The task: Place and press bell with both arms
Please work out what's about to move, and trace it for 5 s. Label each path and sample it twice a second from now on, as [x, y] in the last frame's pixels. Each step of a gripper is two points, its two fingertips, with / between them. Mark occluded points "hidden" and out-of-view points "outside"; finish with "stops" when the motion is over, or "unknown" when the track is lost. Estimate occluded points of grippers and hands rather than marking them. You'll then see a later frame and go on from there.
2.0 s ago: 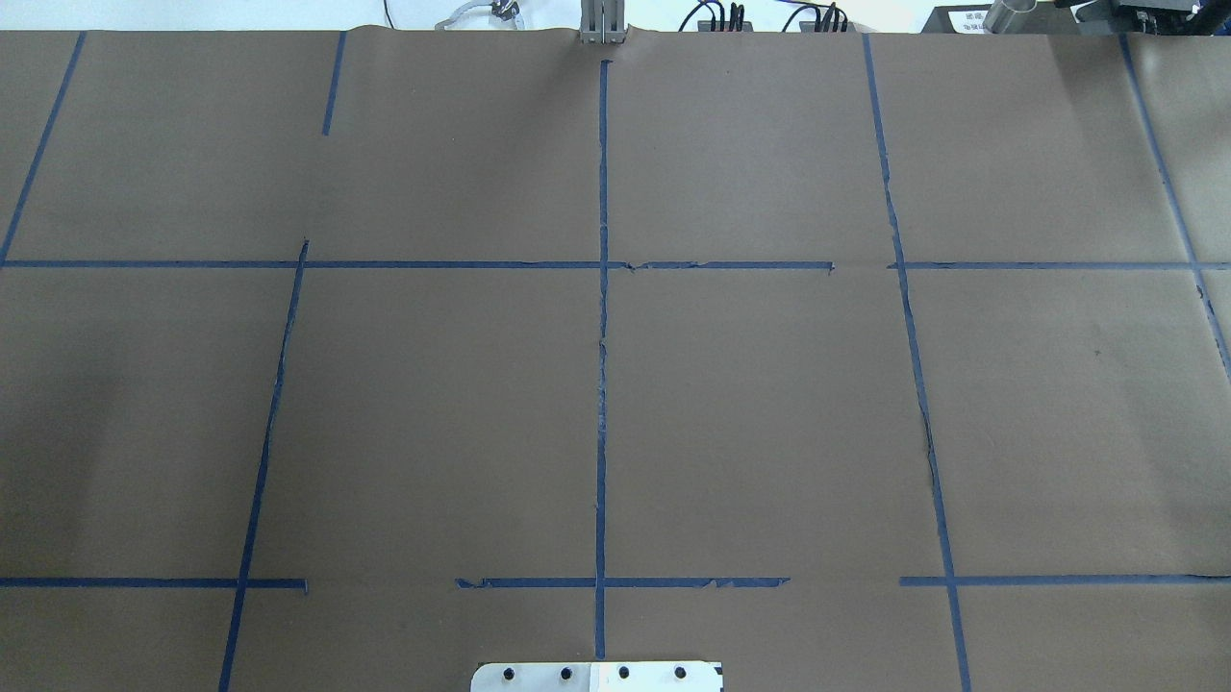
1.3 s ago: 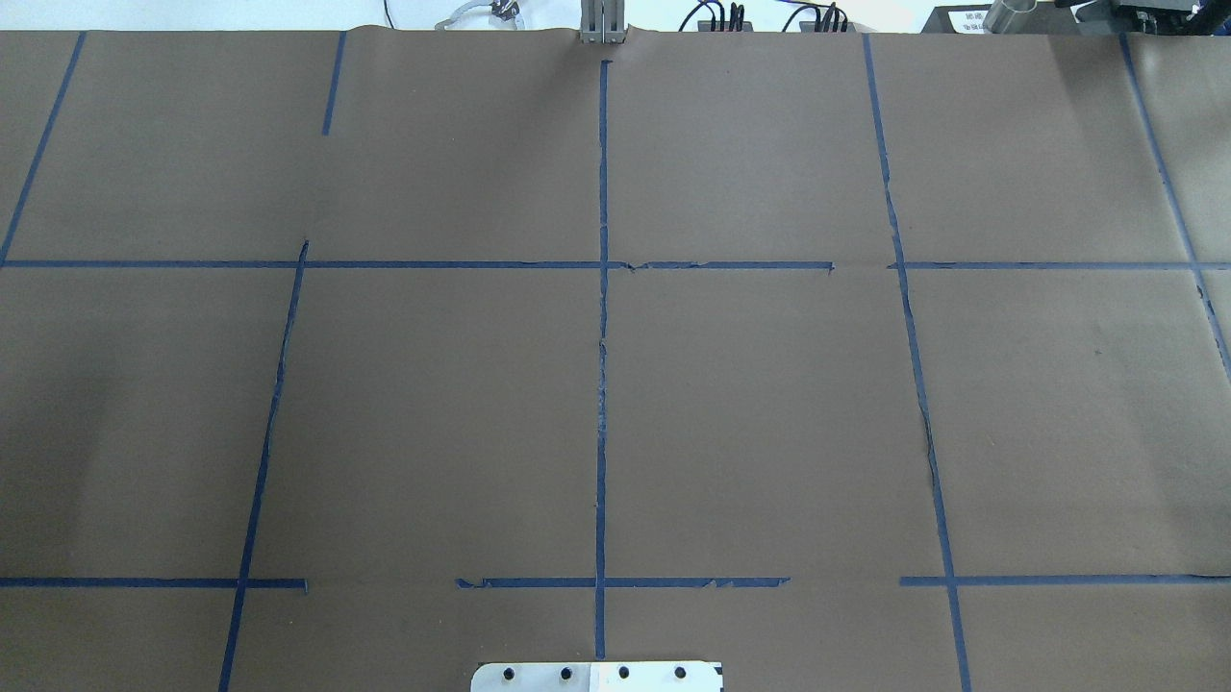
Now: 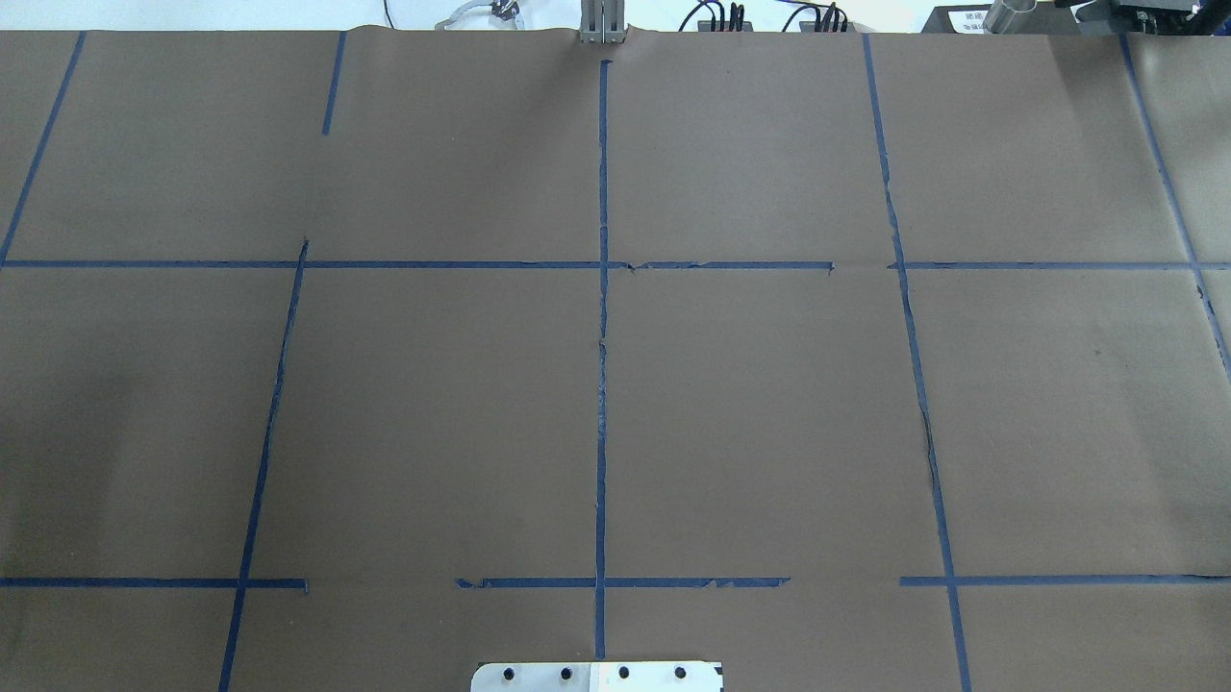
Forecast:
light blue bell: hidden hidden hidden [33, 336] [196, 290] [361, 282] [510, 288] [562, 301] [579, 308] [596, 315] [599, 315]
robot's left gripper: outside outside outside [18, 329]/[70, 339] [180, 287]/[235, 293] [345, 285]/[399, 286] [487, 294]/[537, 291] [566, 319]/[616, 314] [585, 324]/[633, 320] stops

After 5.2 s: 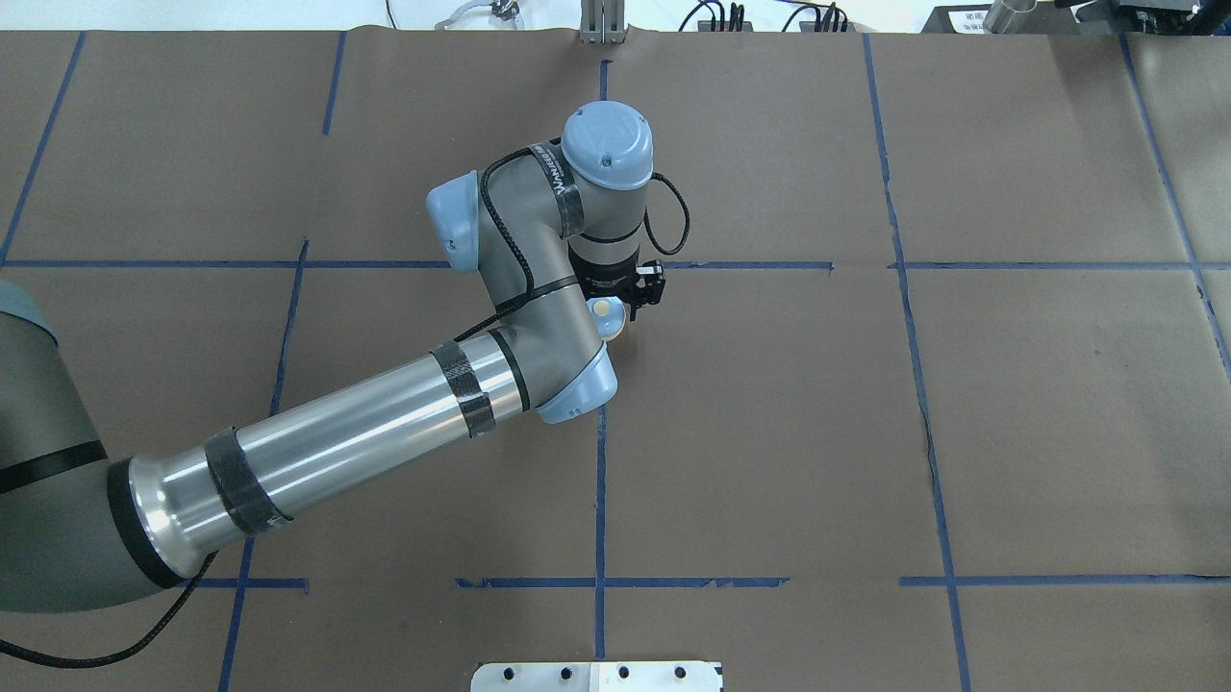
robot's left gripper: [577, 320]/[628, 316] [569, 312]/[634, 307] [546, 271]/[616, 263] [409, 241]/[480, 240] [189, 218]/[260, 229] outside/[18, 222] outside outside stops
robot's right gripper: outside outside outside outside outside [1161, 264]/[1228, 249] [994, 234]/[1066, 228] [790, 271]/[867, 272] [651, 293]/[720, 294] [584, 303]/[614, 304] [594, 307]/[594, 307]

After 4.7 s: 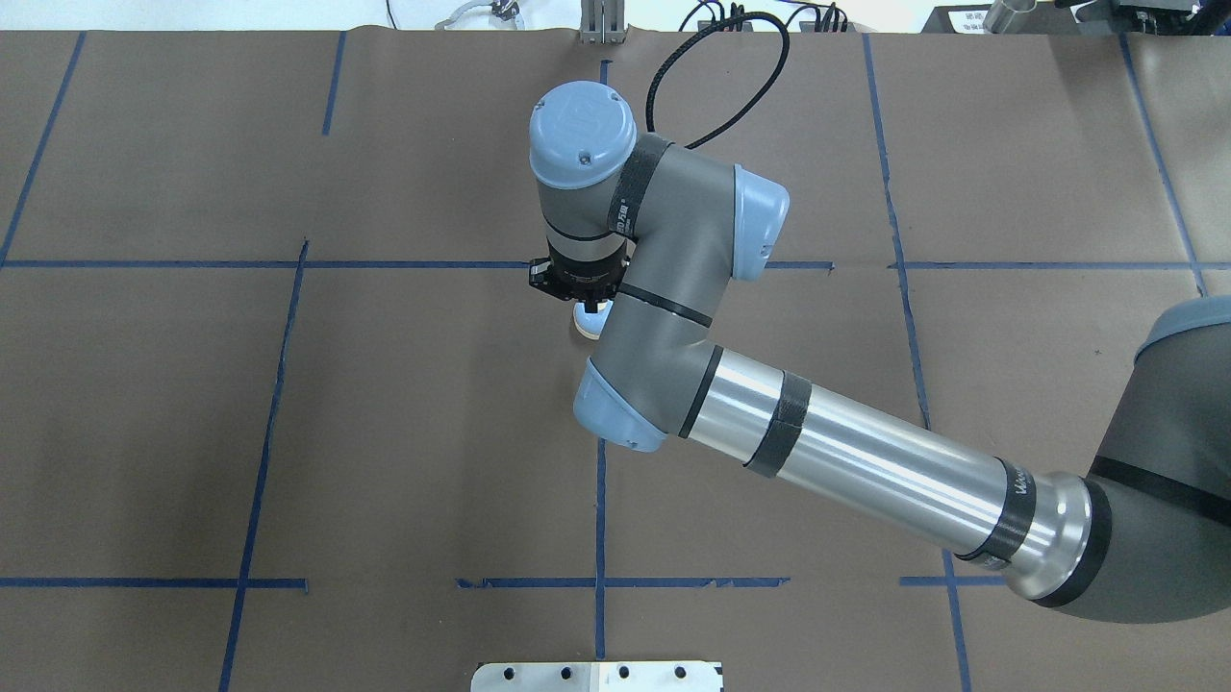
robot's right gripper: [588, 306]/[595, 306] [596, 306]/[596, 306] [599, 304]/[599, 304] [597, 302]/[597, 302] [600, 304]/[600, 304] [579, 286]/[579, 286] [588, 256]/[588, 256] [680, 209]/[699, 209] [871, 164]/[936, 157] [1126, 159]/[1192, 135] outside

